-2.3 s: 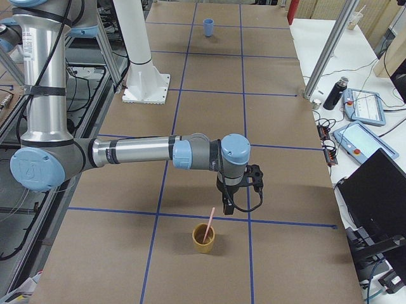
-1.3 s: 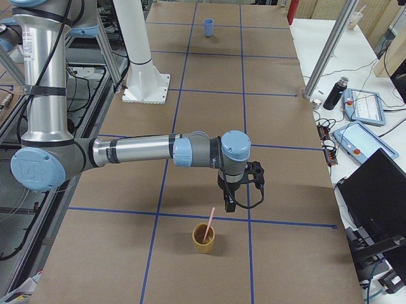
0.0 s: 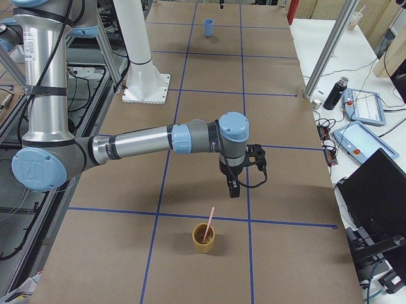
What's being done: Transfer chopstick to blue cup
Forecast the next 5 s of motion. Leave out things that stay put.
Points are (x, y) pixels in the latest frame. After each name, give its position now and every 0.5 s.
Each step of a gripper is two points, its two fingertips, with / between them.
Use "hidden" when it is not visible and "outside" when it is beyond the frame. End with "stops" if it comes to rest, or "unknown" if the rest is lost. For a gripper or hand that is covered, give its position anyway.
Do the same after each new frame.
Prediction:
blue cup: (208, 27) (208, 27) (208, 27) (208, 27) (208, 27) (215, 28) (223, 29) (230, 35) (237, 61) (239, 78) (237, 82)
robot's left gripper: (225, 4)/(225, 8) (215, 11)/(215, 16) (212, 15)/(211, 20) (210, 18)/(209, 23) (209, 21)/(208, 25) (210, 24)/(210, 24) (219, 24)/(219, 24) (233, 34)/(233, 34) (237, 56)/(237, 57) (239, 70)/(239, 71) (236, 76)/(236, 76)
robot's right gripper: (228, 174)/(233, 195) (228, 171)/(232, 192) (227, 169)/(231, 191) (227, 168)/(230, 189) stops

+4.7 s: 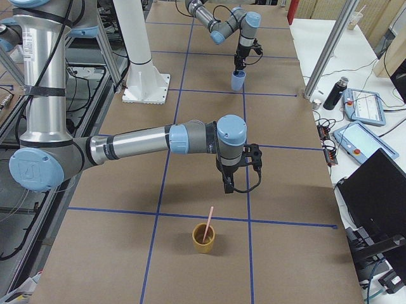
robot's left gripper: (237, 73)/(238, 73) (236, 77)/(236, 77) (237, 75)/(239, 79) (239, 63)/(243, 70) (236, 56)/(241, 63) (235, 54)/(239, 61) stops
robot's right gripper: (225, 168)/(228, 189) (225, 168)/(228, 189) (225, 168)/(228, 189) (226, 173)/(229, 195) (217, 192)/(226, 215) (203, 201)/(219, 220) (202, 216)/(220, 233) (202, 211)/(220, 227) (203, 205)/(221, 220) (207, 207)/(218, 215) (214, 210)/(215, 211)

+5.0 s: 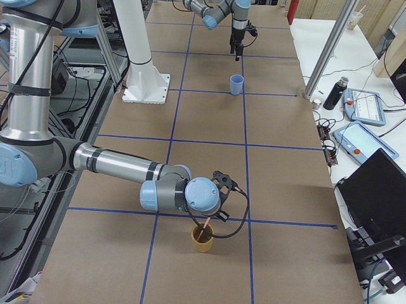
pink chopstick: (204, 227) (210, 225) (215, 223) (226, 199) (240, 168) (250, 128) (258, 87) (251, 67) (249, 63) (247, 65) (245, 68)
robot's left gripper: (233, 54)/(238, 61) (233, 54)/(237, 60) (232, 54)/(237, 61) (232, 55)/(237, 61) (232, 55)/(236, 61) (237, 48)/(242, 54) (248, 33)/(252, 38) (249, 17)/(251, 22) (246, 12)/(247, 18) stops
robot's right gripper: (213, 210)/(215, 211) (215, 206)/(217, 208) (224, 205)/(226, 206) (231, 190)/(233, 192) (247, 154)/(249, 156) (272, 109)/(273, 111) (275, 72)/(275, 73) (264, 54)/(265, 56) (263, 46)/(263, 47) (261, 45)/(261, 46) (256, 51)/(257, 52)

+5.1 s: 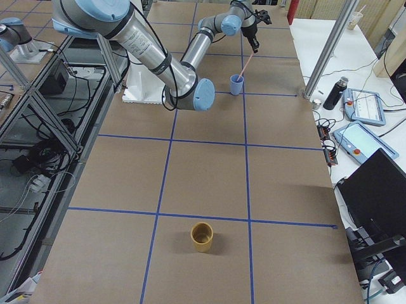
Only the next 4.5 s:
robot's left gripper: (245, 13)/(246, 18) (244, 13)/(245, 18) (245, 13)/(246, 18) (245, 10)/(246, 16) (242, 3)/(244, 8) outside outside/(231, 0) stops
robot's right gripper: (255, 53)/(256, 54) (252, 61)/(253, 62) (247, 57)/(252, 64) (244, 63)/(251, 74) (247, 92)/(248, 106) (246, 137)/(249, 155) (235, 172)/(235, 193) (226, 189)/(226, 212) (220, 199)/(222, 223) (221, 200)/(223, 223)

